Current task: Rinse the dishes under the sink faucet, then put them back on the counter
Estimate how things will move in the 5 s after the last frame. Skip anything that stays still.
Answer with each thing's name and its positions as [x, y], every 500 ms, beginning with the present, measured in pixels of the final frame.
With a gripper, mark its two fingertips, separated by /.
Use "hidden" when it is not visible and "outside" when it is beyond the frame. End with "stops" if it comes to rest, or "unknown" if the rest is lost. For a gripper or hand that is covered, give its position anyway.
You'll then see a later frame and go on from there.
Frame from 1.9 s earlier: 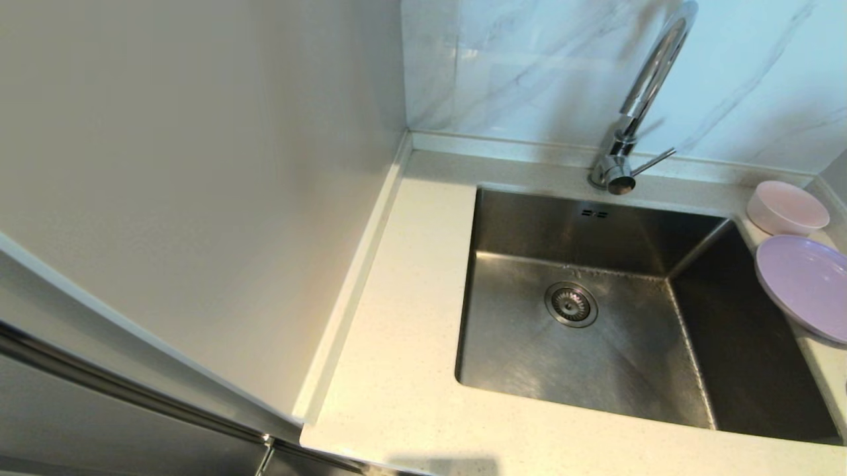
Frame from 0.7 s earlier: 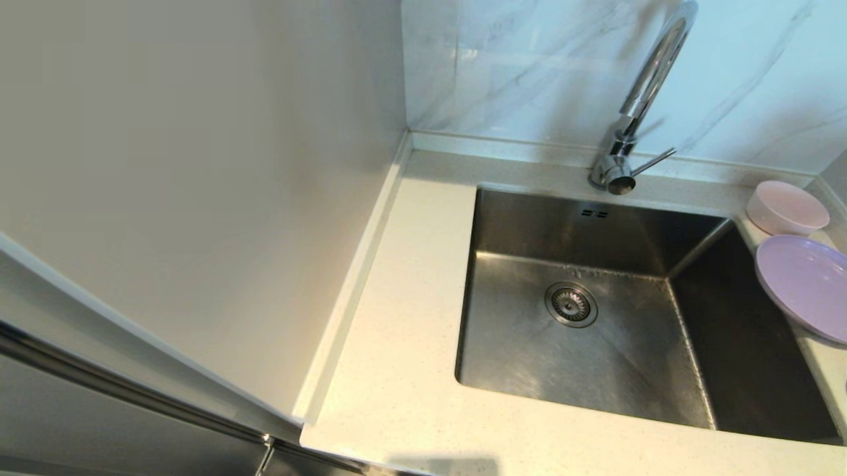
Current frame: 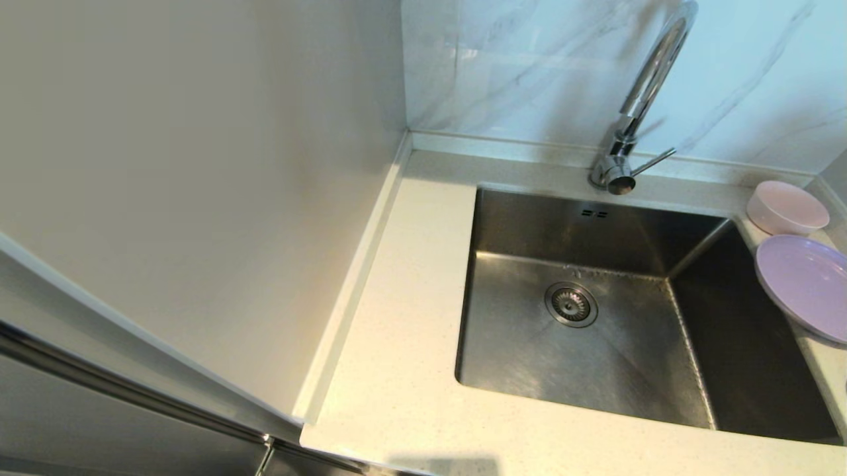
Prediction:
robot's right gripper: outside outside outside outside outside [837, 181]/[839, 181] [764, 114]/[766, 114] [723, 108]/[724, 109] [694, 124]/[696, 124] [683, 141]/[684, 141] [683, 156]/[684, 156]

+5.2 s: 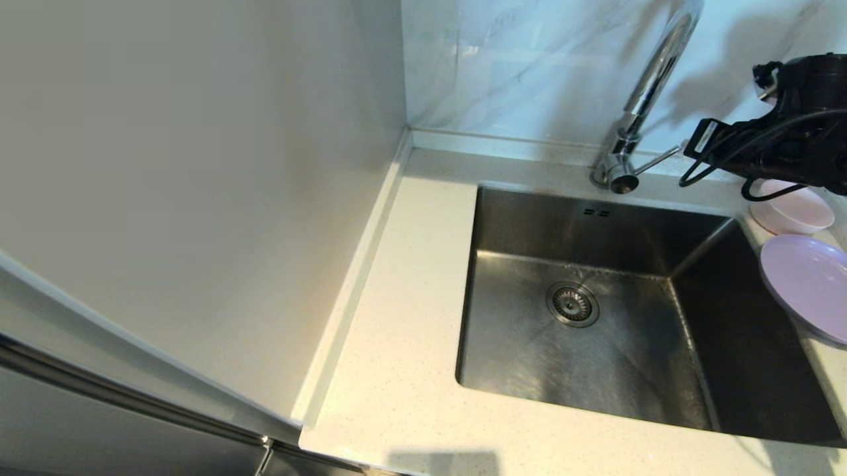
robot's right gripper: [687, 151]/[688, 152] [688, 142]/[690, 142] [682, 138]/[683, 138] [676, 149]/[677, 150] [674, 153]/[675, 153] [694, 130]/[695, 130] [802, 173]/[803, 174] outside outside [809, 299]/outside [753, 293]/[819, 286]

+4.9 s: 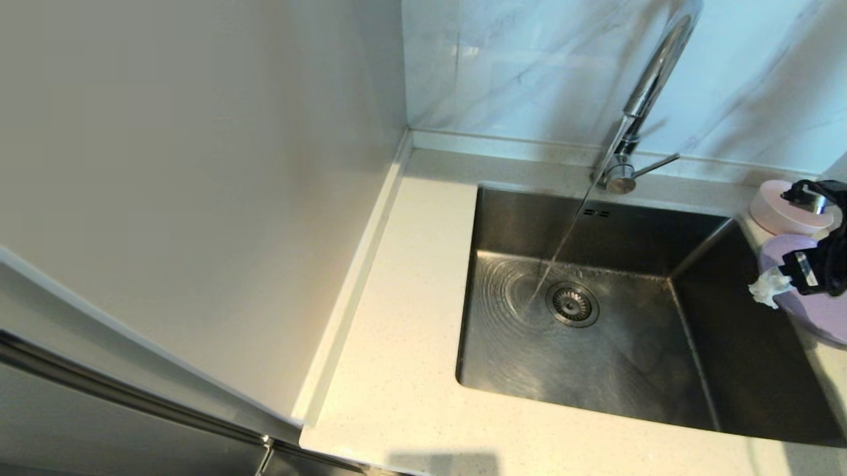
purple plate: [813, 290] [813, 290] [813, 290] [815, 283] [806, 287] [795, 294] [761, 290] [680, 276] [633, 263] [625, 240] [626, 239]
robot's right gripper: [758, 296]/[824, 288] [740, 292]/[807, 284] [747, 293]/[788, 288] [763, 298]/[764, 298] [754, 291]/[756, 291] [752, 299]/[753, 298] [730, 310]/[731, 309] [661, 298]/[661, 296] [613, 279]/[614, 277] [592, 249]/[593, 249] [587, 239]/[588, 238]

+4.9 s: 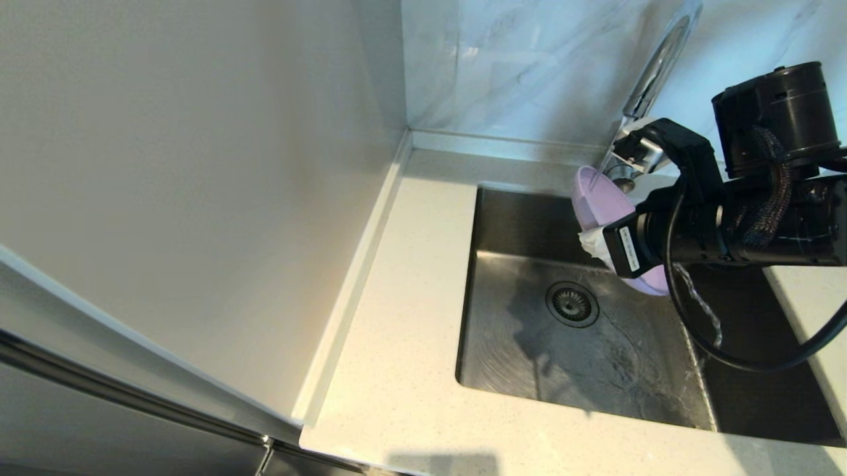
purple plate: [621, 231] [639, 260] [658, 287] [636, 256] [625, 246] [669, 270] [713, 293] [755, 303] [789, 259] [814, 237] [823, 258]
robot's right gripper: [588, 239]/[589, 238] [598, 248]/[599, 248] [637, 264]/[639, 264] [624, 201]/[625, 203] [619, 187]/[620, 188] [600, 174]/[600, 176] [617, 205]/[618, 207] [736, 285]/[737, 285] [763, 246]/[765, 245] [788, 267]/[789, 266] [796, 296]/[798, 295]

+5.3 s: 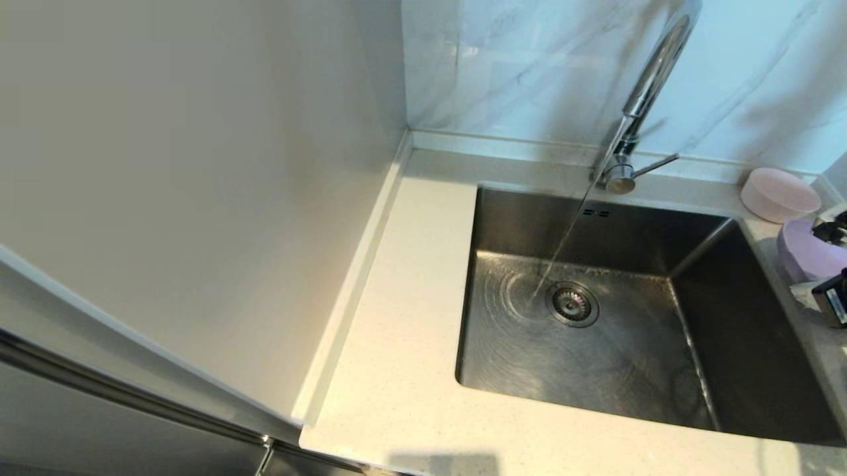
purple plate: [827, 270] [815, 288] stops
pink bowl: [779, 196] [779, 196] [779, 196] [779, 196] [779, 196] [779, 196] [776, 196] [782, 196] [790, 197] [796, 198] [799, 199]
robot's right gripper: [797, 295]/[799, 295] [787, 305]/[809, 294] [775, 284]/[821, 264] [756, 207]/[823, 186] [744, 202]/[820, 188] [733, 187]/[802, 173] [743, 189]/[812, 174] [752, 198]/[798, 188] [774, 193]/[776, 192] [780, 177]/[781, 176] [797, 170]/[799, 170]

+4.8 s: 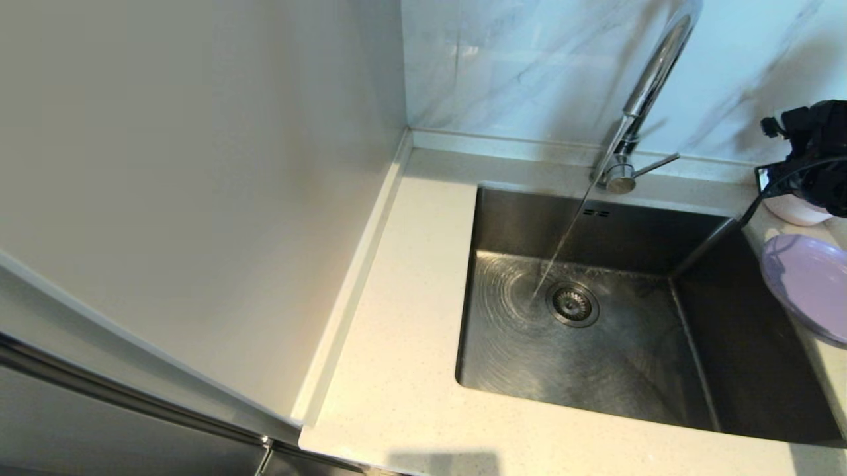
robot's right gripper: [787, 174]/[788, 174] [802, 173]/[804, 173] [794, 188]/[795, 188] [784, 196]/[786, 195] [775, 195]/[777, 195] [798, 170]/[799, 170] [794, 185]/[796, 184] [783, 196]/[785, 196] [781, 184]/[783, 184] [795, 168]/[797, 168] outside

